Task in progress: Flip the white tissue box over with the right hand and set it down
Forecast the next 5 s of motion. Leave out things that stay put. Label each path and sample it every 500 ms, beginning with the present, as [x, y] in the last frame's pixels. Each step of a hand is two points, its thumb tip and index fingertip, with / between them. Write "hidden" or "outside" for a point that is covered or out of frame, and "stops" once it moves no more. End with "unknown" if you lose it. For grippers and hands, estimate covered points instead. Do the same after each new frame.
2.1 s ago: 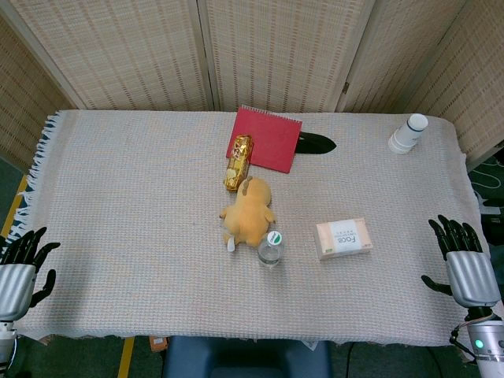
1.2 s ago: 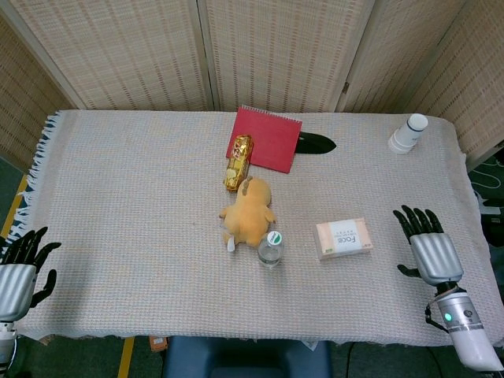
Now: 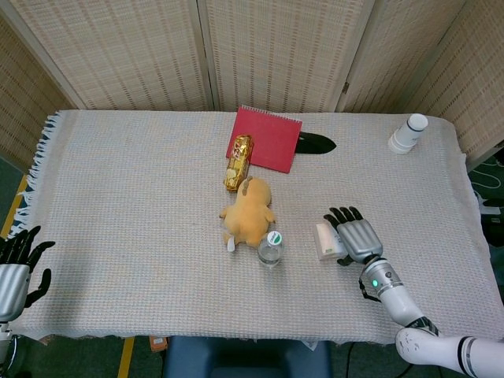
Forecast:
white tissue pack: [343, 239] [341, 237] [343, 239] [332, 231] [345, 214] [344, 217] [342, 217] [339, 217] [340, 218] [345, 217] [346, 217]
right robot hand: [337, 261]/[324, 217] [332, 264]/[319, 224] [329, 264]/[320, 230] [323, 249]/[321, 214] [346, 232]/[356, 195] [345, 234]/[355, 199] [343, 231]/[352, 200] [339, 231]/[347, 199] [340, 231]/[351, 194] [345, 229]/[362, 185] [351, 231]/[364, 177]

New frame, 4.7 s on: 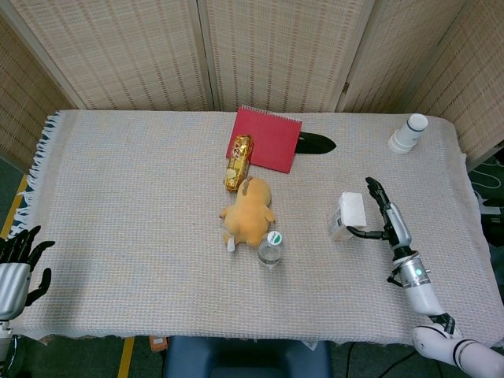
white tissue pack: [346, 217] [346, 217] [346, 217] [346, 217] [346, 217] [346, 217] [347, 219] [331, 197] [326, 196] [319, 211] [320, 218]
right robot hand: [346, 228]/[366, 179] [354, 234]/[362, 176] [362, 237]/[357, 181] [358, 233]/[353, 179] [351, 232]/[345, 181] [348, 232]/[342, 188] [347, 232]/[345, 194] [336, 211]/[343, 174] [342, 210]/[349, 174] [335, 224]/[338, 189] [335, 231]/[337, 197]

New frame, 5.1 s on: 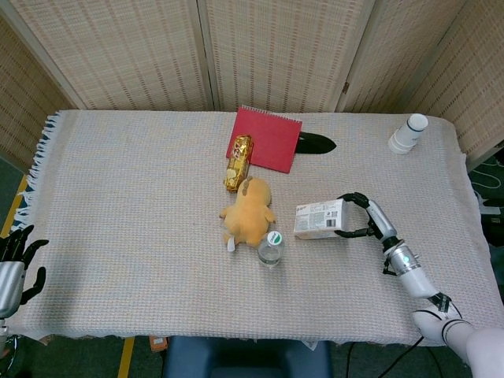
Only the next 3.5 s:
white tissue pack: [320, 219] [327, 225] [330, 227] [332, 227] stops
right robot hand: [335, 232]/[337, 198] [342, 239]/[343, 209] [344, 243]/[344, 212] [345, 243]/[345, 211] [347, 242]/[347, 208] [350, 238]/[352, 198] [361, 249]/[360, 198] [407, 250]/[421, 195]

